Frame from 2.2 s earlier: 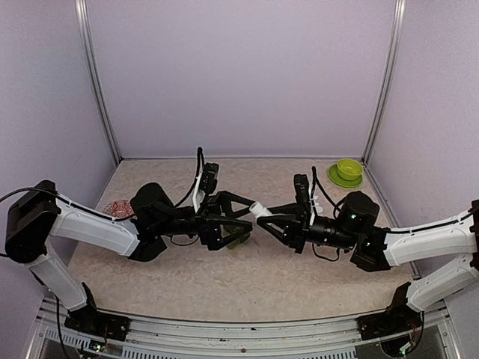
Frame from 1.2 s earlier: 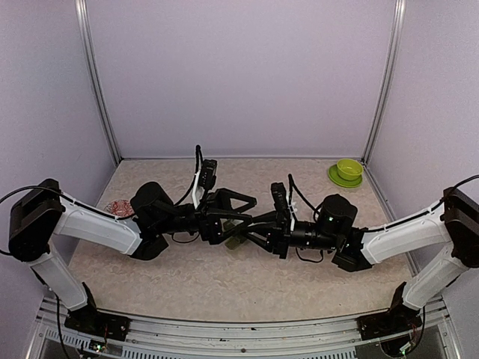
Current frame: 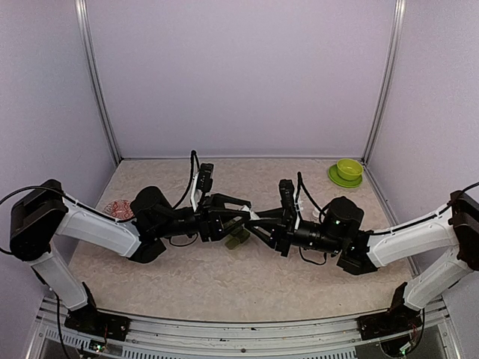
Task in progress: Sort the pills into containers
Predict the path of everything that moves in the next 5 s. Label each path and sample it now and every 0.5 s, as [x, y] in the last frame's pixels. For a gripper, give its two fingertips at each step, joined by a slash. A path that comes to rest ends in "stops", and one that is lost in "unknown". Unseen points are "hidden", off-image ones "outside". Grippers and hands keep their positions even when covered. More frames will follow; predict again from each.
white pill bottle: [252, 218] [256, 216] [256, 217] [249, 225] [242, 225] [242, 225] [243, 226] [240, 229] [242, 226] [247, 224] [253, 222]
small white bottle cap: [245, 211] [249, 209] [247, 210] [240, 220] [233, 221] [233, 220] [234, 222] [231, 223] [231, 222] hidden hidden
robot's left gripper: [250, 205]/[249, 216] [249, 206]/[249, 213] [249, 203]/[248, 217] [248, 201]/[246, 216] [249, 204]/[247, 217] [248, 204]/[247, 216] [248, 202]/[247, 215] [248, 202]/[247, 214] [246, 203]/[246, 214] [244, 205]/[245, 212] [243, 205]/[243, 208]
robot's right gripper: [247, 222]/[249, 218] [250, 220]/[253, 216] [251, 221]/[253, 217] [243, 230]/[244, 226] [237, 228]/[238, 223] [236, 227]/[238, 222] [236, 229]/[238, 224] [234, 233]/[235, 229] [239, 226]/[241, 222] [242, 224]/[245, 220] [243, 224]/[245, 220]

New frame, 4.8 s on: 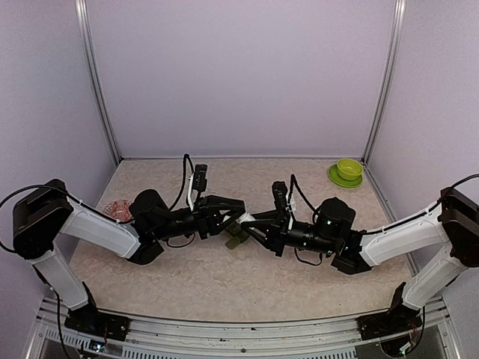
white pill bottle: [250, 222] [258, 221] [266, 221] [262, 222] [260, 223] [259, 224] [259, 226] [258, 227] [255, 230] [253, 233] [251, 233]
robot's left gripper: [243, 204]/[244, 209] [231, 205]/[236, 211] [180, 198]/[201, 201] [162, 210]/[188, 210] [163, 222]/[191, 223] [173, 226]/[201, 228] [197, 205]/[224, 209] [211, 196]/[235, 203] [217, 202]/[238, 211] [217, 206]/[239, 216] [218, 210]/[239, 219]
robot's right gripper: [243, 223]/[245, 219] [249, 225]/[251, 221] [262, 224]/[264, 219] [256, 228]/[258, 223] [256, 224]/[259, 219] [259, 224]/[261, 219] [257, 228]/[260, 224] [253, 230]/[256, 226] [251, 233]/[254, 230] [249, 237]/[252, 233] [248, 237]/[251, 234]

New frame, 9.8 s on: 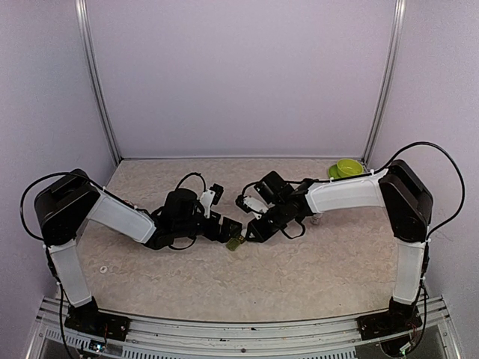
white pill bottle: [250, 233] [250, 233] [250, 233] [251, 234] [252, 235] [254, 236] [255, 237] [259, 237] [274, 216] [283, 202] [282, 202]
robot's left gripper: [220, 217]/[240, 226] [220, 217]/[241, 226] [220, 217]/[241, 226] [220, 217]/[241, 226] [220, 217]/[241, 226] [221, 217]/[241, 226] [221, 217]/[241, 226] [217, 212]/[237, 221] [198, 194]/[223, 199] [141, 219]/[171, 211] [112, 249]/[139, 233]
robot's right gripper: [249, 238]/[252, 235] [249, 238]/[253, 235] [249, 239]/[253, 236] [249, 236]/[252, 234] [248, 238]/[252, 236] [251, 239]/[254, 236] [252, 238]/[255, 235] [256, 241]/[259, 237] [280, 205]/[283, 200] stops

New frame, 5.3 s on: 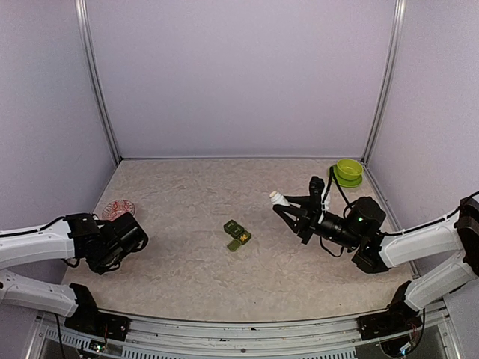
white pill bottle: [281, 201] [279, 203] [277, 205] [277, 206] [277, 206] [277, 206] [276, 206] [275, 205] [273, 205] [270, 205] [269, 206]
robot's left gripper: [103, 258]/[128, 238] [95, 273]/[116, 251] [95, 277]/[112, 257] [97, 277]/[112, 262] [98, 278]/[108, 267] [97, 274]/[107, 263] [100, 271]/[109, 262] [102, 269]/[108, 263] [119, 257]/[127, 251] [128, 246]/[142, 238] [114, 260]/[127, 251]
robot's right gripper: [276, 205]/[279, 200] [273, 209]/[276, 204] [272, 209]/[275, 204] [272, 210]/[275, 204] [272, 210]/[275, 205] [272, 210]/[275, 205] [271, 209]/[274, 204] [271, 211]/[274, 206] [268, 208]/[271, 203] [265, 211]/[268, 205] [263, 211]/[266, 206]

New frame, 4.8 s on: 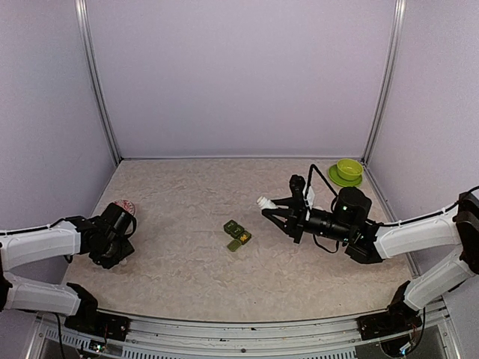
white pill bottle: [269, 206] [269, 206] [267, 207] [261, 214] [255, 222] stops
small white bottle cap: [123, 262] hidden hidden hidden [216, 212] [235, 212] [247, 213] [247, 215] stops
robot's left gripper: [114, 257]/[127, 248] [116, 263]/[127, 257] [124, 259]/[130, 255] [165, 233]/[171, 230] [226, 205]/[230, 203] [244, 208]/[247, 207] [245, 210]/[248, 209] [244, 211]/[248, 211] [249, 214]/[252, 213] [249, 216]/[252, 216] [245, 219]/[251, 217]
robot's right gripper: [263, 211]/[266, 206] [263, 211]/[266, 206] [263, 212]/[265, 207] [256, 219]/[258, 213] [249, 228]/[251, 222] [250, 225]/[252, 219] stops

